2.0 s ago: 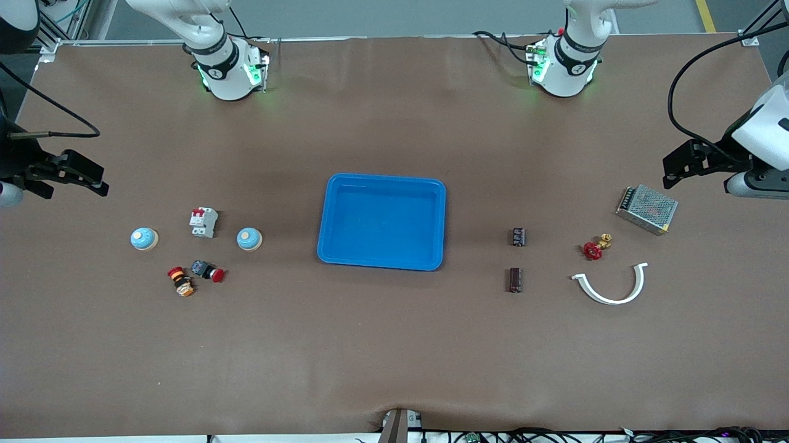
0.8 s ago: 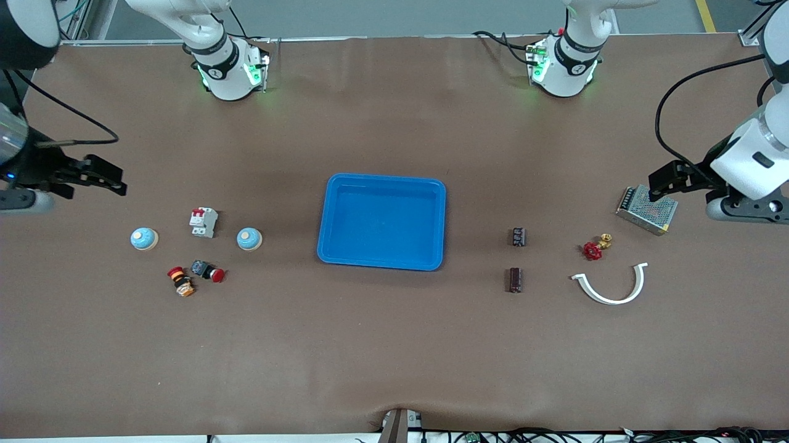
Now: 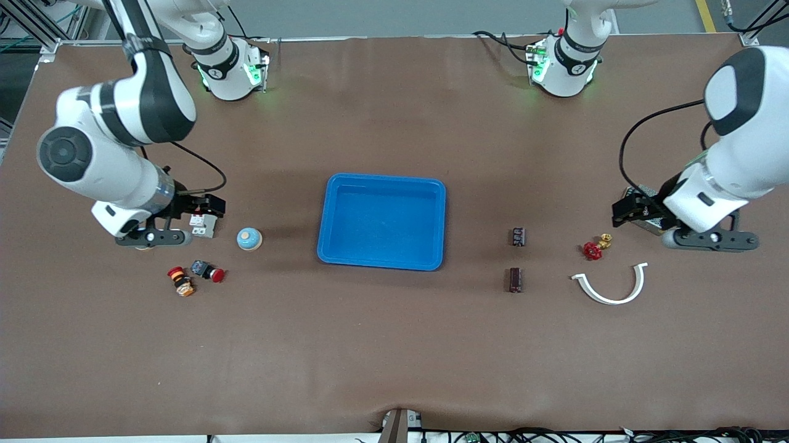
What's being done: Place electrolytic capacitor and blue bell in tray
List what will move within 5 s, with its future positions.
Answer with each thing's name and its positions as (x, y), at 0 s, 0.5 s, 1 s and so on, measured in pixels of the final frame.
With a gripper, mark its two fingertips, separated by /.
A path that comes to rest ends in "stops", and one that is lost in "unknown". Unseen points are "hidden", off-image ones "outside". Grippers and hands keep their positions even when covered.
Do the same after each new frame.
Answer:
black electrolytic capacitor: (519, 236) (519, 236) (519, 236) (519, 236) hidden hidden hidden hidden hidden (508, 236) (494, 235)
robot's left gripper: (615, 223)/(659, 226) (566, 232)/(605, 235) (533, 225)/(568, 229) (515, 232)/(549, 234) (506, 239)/(538, 240) (505, 238)/(537, 239) (503, 237)/(535, 238) (503, 237)/(533, 238) (516, 239)/(527, 239) (516, 241)/(528, 237) (495, 237)/(502, 228)
robot's right gripper: (182, 215)/(221, 214) (204, 223)/(239, 221) (214, 232)/(248, 230) (220, 233)/(253, 228) (225, 236)/(257, 231) (229, 240)/(260, 235) (232, 240)/(262, 235) (232, 240)/(263, 235) (234, 242)/(264, 237) stops

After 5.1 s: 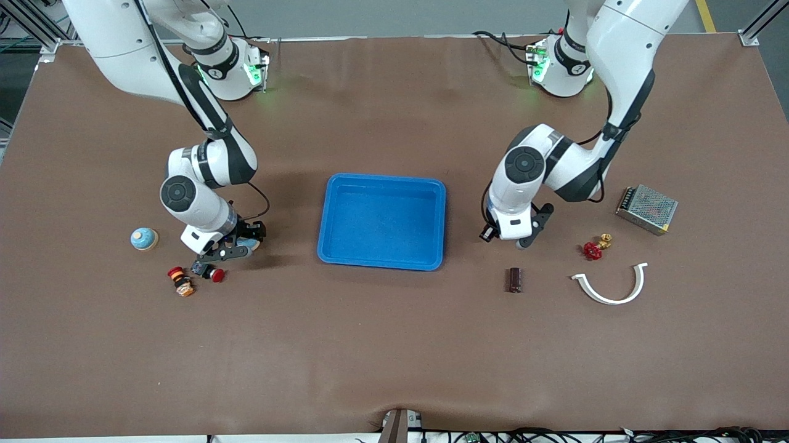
blue bell: (247, 240) (245, 239) (291, 222) (343, 199) (346, 198) (350, 198) stops
black electrolytic capacitor: (488, 234) (466, 242) (437, 245) (418, 246) (417, 248) (415, 250) stops
robot's left gripper: (489, 235)/(495, 226) (463, 245)/(466, 235) (433, 248)/(433, 237) (415, 250)/(415, 240) (417, 257)/(417, 246) (415, 258)/(416, 248) (412, 256)/(412, 246) (410, 254)/(411, 244) (409, 254)/(410, 242) (408, 261)/(410, 232) (410, 263)/(412, 233)
robot's right gripper: (238, 242)/(260, 238) (233, 239)/(257, 236) (283, 218)/(307, 220) (333, 194)/(355, 198) (343, 191)/(365, 195) (343, 193)/(364, 197) (342, 193)/(364, 197) (338, 193)/(368, 198) (326, 179)/(358, 184) (257, 176)/(294, 175) (182, 195)/(219, 186)

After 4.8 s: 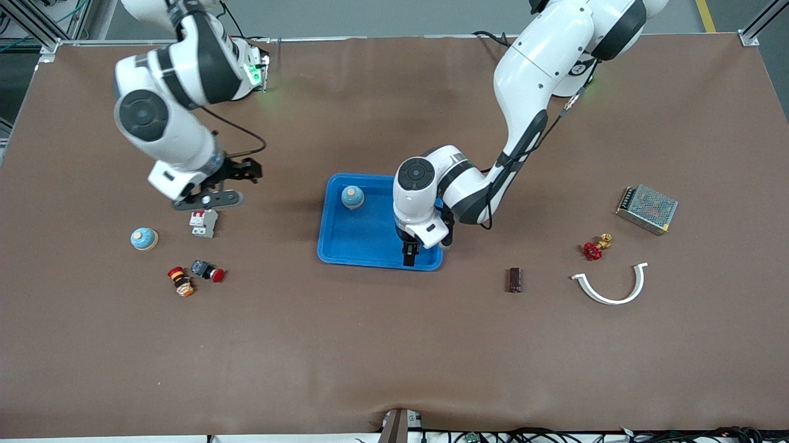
robot's left gripper: (408, 261)/(410, 232) (424, 271)/(429, 240) (450, 275)/(461, 243) (463, 277)/(480, 247) (478, 274)/(504, 252) (478, 269)/(511, 258) (494, 272)/(528, 265) (507, 266)/(541, 267) (506, 260)/(540, 265) (501, 264)/(533, 269) (499, 268)/(531, 273)
robot's right gripper: (213, 185)/(252, 180) (149, 205)/(186, 191) (122, 230)/(154, 211) (124, 238)/(153, 218) (124, 243)/(151, 221) (127, 246)/(153, 224) (128, 247)/(154, 225) stops

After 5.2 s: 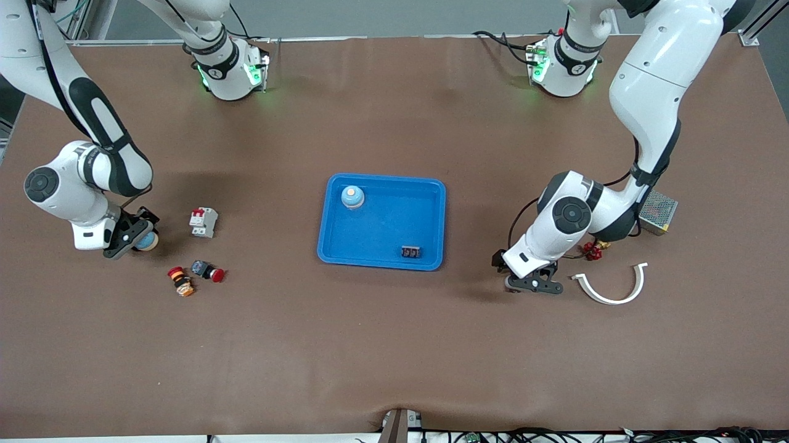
blue bell: (145, 239) (152, 241) (159, 244) (180, 237) (235, 224) (281, 222) (315, 227) (342, 230) (350, 231) stops
dark brown electrolytic capacitor: (515, 281) (515, 281) (515, 281) (515, 280) (513, 272) (512, 270) (512, 272) (507, 272) (482, 260) (457, 244) (437, 231)
robot's left gripper: (499, 269)/(532, 275) (503, 273)/(535, 278) (506, 275)/(530, 279) (510, 277)/(521, 277) (511, 275)/(522, 275) (516, 270)/(526, 266) (507, 272)/(514, 263) (502, 273)/(504, 261) (474, 260)/(476, 249) (453, 245)/(453, 233) (432, 234)/(432, 223)
robot's right gripper: (136, 248)/(154, 232) (137, 248)/(155, 232) (143, 253)/(162, 238) (165, 244)/(187, 232) (223, 226)/(248, 220) (283, 212)/(309, 212) (318, 212)/(343, 214) (330, 228)/(353, 230) (338, 229)/(361, 230) stops

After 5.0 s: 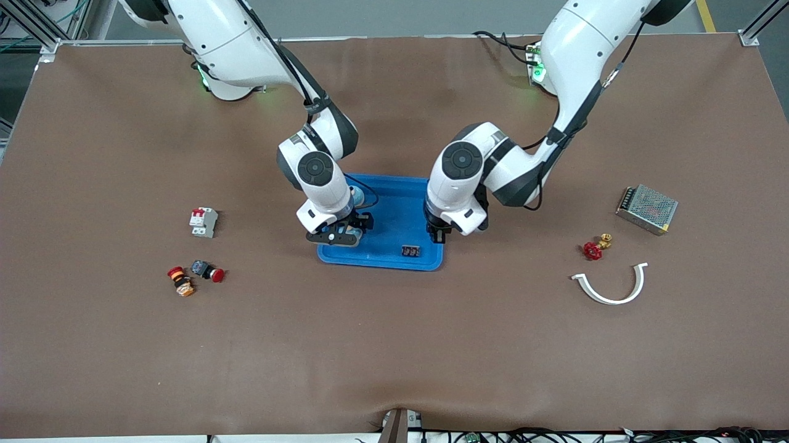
dark brown electrolytic capacitor: (436, 231) (424, 223) (418, 219) stops
robot's left gripper: (432, 234)/(431, 223) (419, 227)/(418, 217) (409, 220)/(409, 210) (409, 219)/(410, 209) (410, 221)/(411, 210) (411, 232)/(413, 204) (413, 237)/(416, 208) (434, 258)/(438, 227) (469, 278)/(476, 244) (512, 294)/(526, 262) (536, 301)/(565, 277)
robot's right gripper: (337, 228)/(364, 230) (329, 217)/(362, 219) (291, 164)/(331, 164) (201, 147)/(245, 140) (105, 140)/(153, 137) (61, 156)/(111, 157) (62, 160)/(113, 158) stops

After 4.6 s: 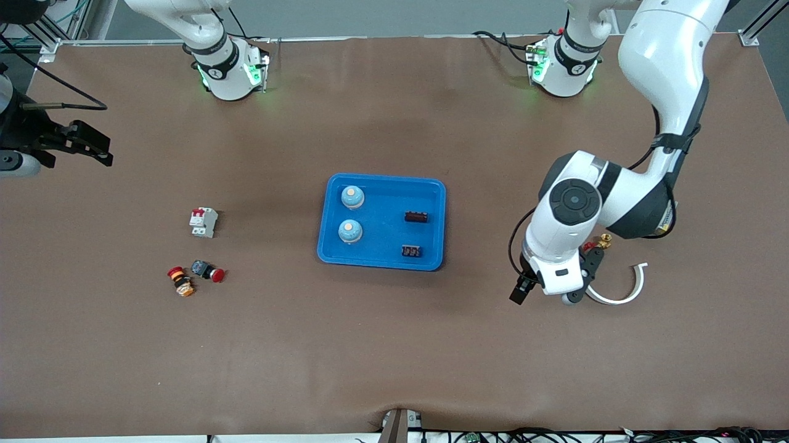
robot's left gripper: (519, 296)/(536, 265) (552, 304)/(583, 282) (591, 296)/(629, 282) (644, 280)/(688, 272) (652, 257)/(698, 251) (675, 220)/(724, 218) (657, 205)/(707, 206) (649, 186)/(700, 189) (649, 184)/(700, 186) (663, 187)/(714, 188) (666, 191)/(717, 191)
robot's right gripper: (57, 163)/(110, 162) (60, 163)/(113, 161) (39, 150)/(94, 149) (39, 146)/(92, 145) (39, 153)/(92, 152) (37, 159)/(90, 158) (37, 162)/(89, 161) (47, 179)/(97, 178) stops

